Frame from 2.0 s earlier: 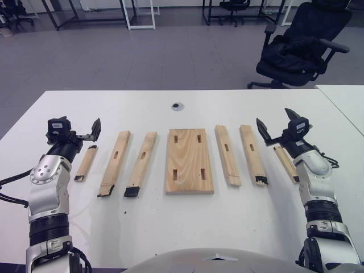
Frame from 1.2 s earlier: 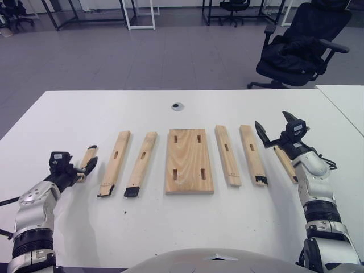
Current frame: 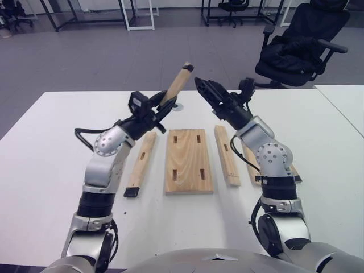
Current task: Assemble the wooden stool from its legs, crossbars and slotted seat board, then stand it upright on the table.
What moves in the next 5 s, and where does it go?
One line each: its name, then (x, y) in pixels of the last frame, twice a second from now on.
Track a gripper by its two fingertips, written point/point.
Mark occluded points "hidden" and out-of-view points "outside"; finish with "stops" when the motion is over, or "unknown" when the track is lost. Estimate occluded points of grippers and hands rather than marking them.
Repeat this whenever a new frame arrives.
short wooden crossbar: (175, 88) (196, 95) (209, 113) (238, 130) (238, 134) (233, 135) (233, 137) (233, 137) (233, 137) (224, 117) (210, 113)
slotted wooden leg: (227, 155) (227, 155) (227, 155) (227, 155) (228, 155) (230, 156) (230, 157) (230, 157) (230, 157) (215, 132) (196, 124)
left gripper: (167, 90)/(177, 97) (187, 96)/(197, 104) (187, 109)/(196, 119) (160, 106)/(175, 113) (144, 106)/(160, 110) (143, 106)/(159, 111) (143, 107)/(158, 112) (142, 107)/(158, 112) (145, 109)/(160, 113) (169, 106)/(179, 106) (180, 104)/(187, 101)
right gripper: (195, 78)/(207, 81) (198, 72)/(209, 75) (210, 97)/(217, 98) (242, 118)/(249, 119) (239, 121)/(246, 122) (230, 125)/(238, 124) (229, 126)/(238, 125) (224, 140)/(240, 136) (223, 157)/(240, 151) (213, 140)/(227, 133) (198, 136)/(211, 125)

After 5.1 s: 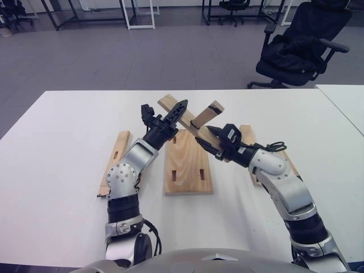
short wooden crossbar: (207, 115) (206, 125) (162, 142) (162, 146) (183, 149) (203, 159) (199, 147) (205, 148) stops
slotted wooden leg: (141, 164) (141, 164) (141, 164) (141, 164) (142, 165) (143, 165) (141, 164) hidden (141, 164) (142, 147) (144, 106)
slotted wooden seat board: (188, 162) (188, 162) (188, 162) (188, 163) (188, 164) (197, 164) (197, 156) stops
slotted wooden leg: (192, 125) (191, 132) (140, 154) (136, 153) (152, 150) (170, 148) (169, 140) (174, 142) stops
left gripper: (180, 104)/(187, 100) (174, 115)/(180, 111) (123, 139)/(127, 135) (120, 137)/(126, 133) (134, 133)/(150, 127) (159, 135)/(176, 131) (162, 129)/(183, 126) (142, 119)/(169, 121) (122, 147)/(150, 149) (126, 156)/(149, 159) (130, 118)/(146, 121)
right gripper: (195, 138)/(208, 126) (195, 146)/(205, 133) (216, 162)/(231, 143) (219, 160)/(237, 142) (211, 159)/(226, 138) (216, 153)/(231, 134) (218, 151)/(235, 135) (237, 138)/(259, 125) (240, 128)/(264, 117) (238, 118)/(262, 109) (236, 91)/(260, 86)

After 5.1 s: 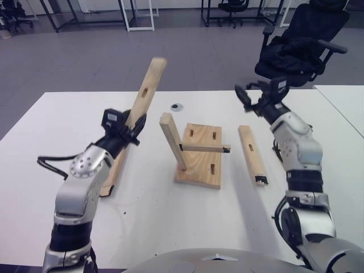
short wooden crossbar: (205, 148) (206, 148) (205, 148) (198, 145) (198, 145) (212, 149) (221, 151) (221, 149) (221, 146) (221, 143) (211, 151)
slotted wooden leg: (144, 98) (202, 46) (214, 49) (247, 66) (263, 112) (265, 128) (267, 139) (260, 140) (253, 137) (247, 134) (237, 139)
slotted wooden seat board: (200, 156) (201, 156) (201, 155) (197, 154) (197, 154) (205, 157) (210, 158) (210, 158) (207, 156) (205, 154) (196, 161)
slotted wooden leg: (174, 142) (175, 142) (174, 141) (168, 136) (168, 136) (182, 144) (191, 149) (191, 149) (193, 147) (194, 146) (184, 158)
left gripper: (130, 110)/(146, 114) (173, 65)/(189, 78) (172, 63)/(189, 78) (154, 70)/(177, 88) (148, 139)/(172, 148) (158, 162)/(182, 173) (161, 164)/(187, 173) (157, 154)/(185, 160) (159, 144)/(187, 149) (160, 133)/(188, 138) (144, 147)/(171, 153)
right gripper: (235, 85)/(259, 81) (221, 5)/(228, 24) (232, 8)/(239, 16) (267, 38)/(272, 45) (281, 94)/(282, 101) (280, 108)/(283, 113) (278, 114)/(284, 117) (267, 116)/(277, 117) (256, 116)/(272, 116) (246, 117)/(267, 115) (243, 148)/(258, 140)

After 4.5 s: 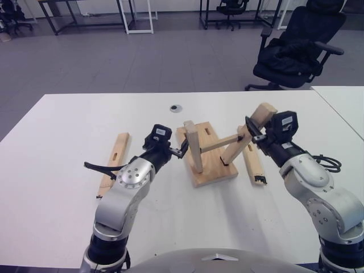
short wooden crossbar: (221, 143) (211, 151) (202, 157) (197, 153) (202, 156) (204, 152) (208, 150) (208, 149) (204, 145) (193, 138) (181, 130)
slotted wooden leg: (247, 134) (237, 139) (229, 143) (231, 148) (235, 148) (236, 146) (239, 144) (240, 143) (231, 143) (210, 145) (189, 147)
slotted wooden seat board: (205, 154) (196, 161) (189, 164) (193, 157) (198, 160) (199, 157) (201, 155) (201, 154) (202, 153) stops
slotted wooden leg: (194, 146) (184, 158) (174, 163) (165, 148) (170, 154) (174, 149) (179, 146) (179, 145) (179, 139) (177, 129) (174, 118)
left gripper: (160, 133)/(188, 138) (144, 147)/(171, 153) (135, 154)/(160, 162) (145, 137)/(168, 147) (128, 134)/(161, 131) (130, 129)/(166, 127) (145, 110)/(179, 111) (145, 70)/(175, 72) (125, 57)/(154, 60) (134, 94)/(160, 102) (144, 131)/(166, 144)
right gripper: (246, 117)/(267, 115) (243, 148)/(258, 140) (238, 171)/(248, 158) (227, 158)/(241, 145) (247, 129)/(266, 117) (242, 135)/(262, 123) (243, 115)/(262, 106) (245, 75)/(263, 70) (245, 81)/(259, 74) (242, 110)/(251, 100) (239, 139)/(243, 127)

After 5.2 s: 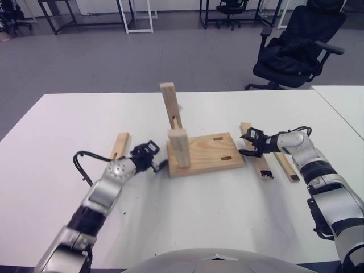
short wooden crossbar: (176, 127) (159, 122) (160, 115) (164, 114) (165, 114) (171, 117) (168, 115) (180, 110) (187, 108) stops
slotted wooden leg: (180, 147) (142, 131) (146, 124) (154, 124) (153, 125) (153, 123) (147, 120) (158, 110) (165, 106) stops
slotted wooden seat board: (205, 155) (185, 155) (185, 145) (189, 142) (189, 144) (192, 154) (187, 158) (189, 155) stops
slotted wooden leg: (173, 114) (168, 104) (166, 98) (168, 98) (169, 98) (184, 101) (185, 103) (200, 103) (208, 103) stops
left gripper: (148, 146)/(169, 161) (130, 126)/(150, 143) (145, 139)/(162, 156) (153, 137)/(174, 142) (153, 134)/(173, 136) (153, 124)/(173, 133) (146, 137)/(163, 154) (150, 139)/(167, 154) (148, 138)/(168, 148) (141, 136)/(163, 144) (134, 135)/(159, 140)
right gripper: (238, 151)/(240, 137) (220, 174)/(221, 157) (215, 149)/(221, 135) (207, 150)/(214, 136) (209, 146)/(217, 134) (221, 149)/(227, 136) (220, 159)/(225, 145) (216, 161)/(221, 146) (229, 161)/(235, 148) (254, 161)/(262, 153) (279, 161)/(289, 159)

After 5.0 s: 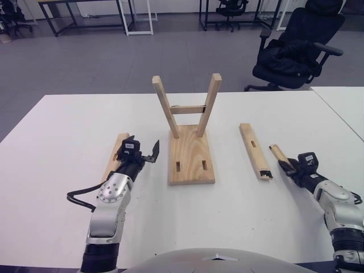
short wooden crossbar: (285, 162) (193, 100) (191, 98) (143, 125) (107, 143) (97, 145) (97, 144) (97, 143) (102, 143) stops
left gripper: (134, 135)/(159, 140) (173, 71)/(193, 67) (177, 83)/(187, 80) (131, 113)/(139, 110) (96, 133)/(102, 130) (85, 136)/(91, 133) (87, 135)/(92, 132) (88, 133)/(94, 131) (92, 133)/(101, 131) (95, 141)/(107, 138) (96, 158)/(112, 157)
right gripper: (279, 161)/(289, 159) (190, 105)/(198, 94) (187, 105)/(195, 93) (193, 124)/(206, 107) (199, 138)/(215, 119) (202, 144)/(218, 126) (202, 145)/(217, 128) (201, 147)/(216, 129) (198, 150)/(211, 131) (195, 152)/(207, 132) (193, 154)/(205, 134)

